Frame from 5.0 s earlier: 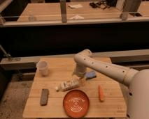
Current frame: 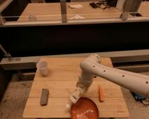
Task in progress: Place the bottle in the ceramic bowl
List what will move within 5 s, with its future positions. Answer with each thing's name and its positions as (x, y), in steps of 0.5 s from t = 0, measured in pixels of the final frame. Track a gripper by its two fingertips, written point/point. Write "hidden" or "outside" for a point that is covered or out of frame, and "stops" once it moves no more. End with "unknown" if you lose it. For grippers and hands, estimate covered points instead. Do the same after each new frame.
white labeled bottle: (76, 97) (76, 98) (77, 99) (78, 100) (79, 101) (79, 103) (80, 104) (81, 105) (81, 106) (82, 108) (83, 109)
robot's right gripper: (82, 90)/(81, 90) (83, 91)/(81, 90) (83, 91)/(82, 91) (83, 93)/(82, 93) (85, 95)/(82, 94) (85, 97)/(82, 95) (85, 98)/(81, 97) (86, 100)/(81, 98) (88, 101)/(81, 99) (90, 102)/(79, 99) (90, 102)/(80, 99)

